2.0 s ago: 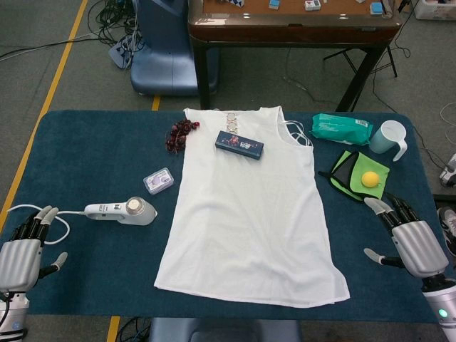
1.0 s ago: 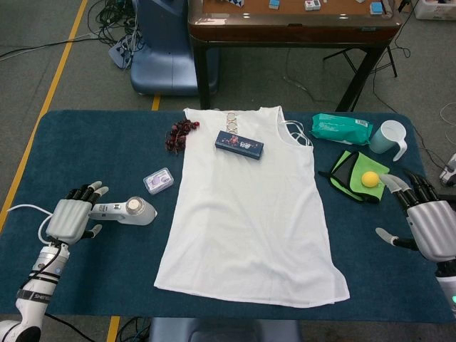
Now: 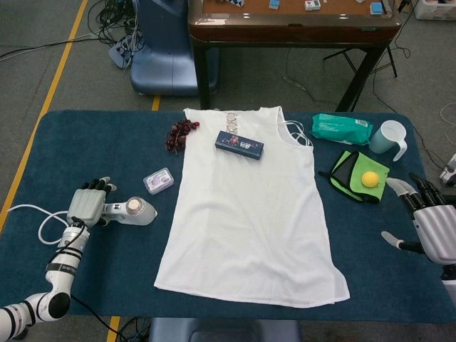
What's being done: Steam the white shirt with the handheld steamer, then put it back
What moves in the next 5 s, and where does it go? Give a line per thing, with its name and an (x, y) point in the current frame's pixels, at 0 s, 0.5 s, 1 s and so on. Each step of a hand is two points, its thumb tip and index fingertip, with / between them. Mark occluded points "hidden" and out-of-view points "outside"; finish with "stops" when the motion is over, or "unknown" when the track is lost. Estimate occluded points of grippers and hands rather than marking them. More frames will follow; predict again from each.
white handheld steamer: (123, 212) (123, 212) (124, 211) (130, 207) (133, 209) (138, 213) (147, 213) (161, 215) (180, 219) (193, 221) (194, 219)
left robot hand: (108, 220)/(116, 188) (110, 219)/(115, 194) (113, 216)/(115, 197) (118, 215)/(120, 197) (121, 217)/(123, 197) (126, 218)/(129, 199) (132, 218)/(136, 199) (145, 220)/(149, 200) (165, 223)/(169, 202) (180, 224)/(185, 205) (183, 222)/(187, 204)
right robot hand: (382, 233)/(387, 179) (383, 233)/(388, 180) (384, 233)/(389, 180) (380, 232)/(385, 180) (374, 236)/(376, 183) (369, 241)/(369, 188) (367, 244)/(365, 193) (353, 255)/(345, 205) (325, 275)/(307, 231) (311, 285)/(289, 243) (310, 287)/(288, 246)

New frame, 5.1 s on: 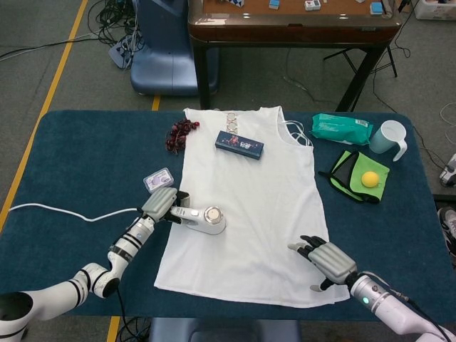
white handheld steamer: (194, 218) (207, 223) (211, 225) (196, 223) (205, 224) (211, 220) (205, 208) (202, 198) (203, 210) (205, 230) (200, 238)
left robot hand: (183, 222)/(187, 203) (195, 227)/(201, 207) (200, 229)/(206, 210) (184, 227)/(190, 208) (194, 229)/(199, 209) (201, 223)/(205, 203) (195, 211)/(198, 192) (194, 202)/(196, 182) (193, 213)/(197, 194) (193, 232)/(199, 213) (187, 239)/(194, 220)
right robot hand: (311, 287)/(288, 246) (311, 290)/(289, 249) (308, 291)/(288, 250) (311, 295)/(291, 254) (312, 297)/(291, 255) (312, 298)/(292, 256) stops

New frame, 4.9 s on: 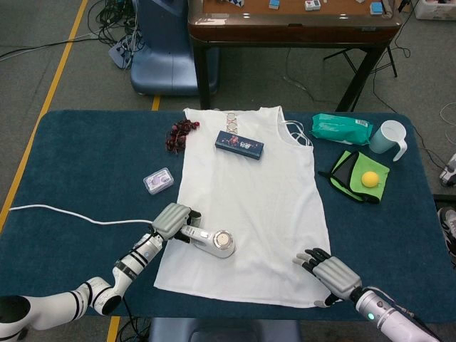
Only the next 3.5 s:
white handheld steamer: (204, 240) (184, 228) (154, 214) (139, 212) stops
left robot hand: (191, 242)/(199, 222) (169, 231)/(175, 211) (141, 219)/(144, 199) (127, 217)/(130, 198) (122, 220)/(132, 193) (121, 224)/(132, 186) (113, 226)/(117, 185) (98, 225)/(96, 181)
right robot hand: (314, 303)/(293, 260) (316, 290)/(297, 245) (321, 269)/(305, 220) (327, 260)/(314, 209) (329, 261)/(317, 210) (333, 260)/(321, 209) (344, 253)/(335, 202) (356, 248)/(349, 198)

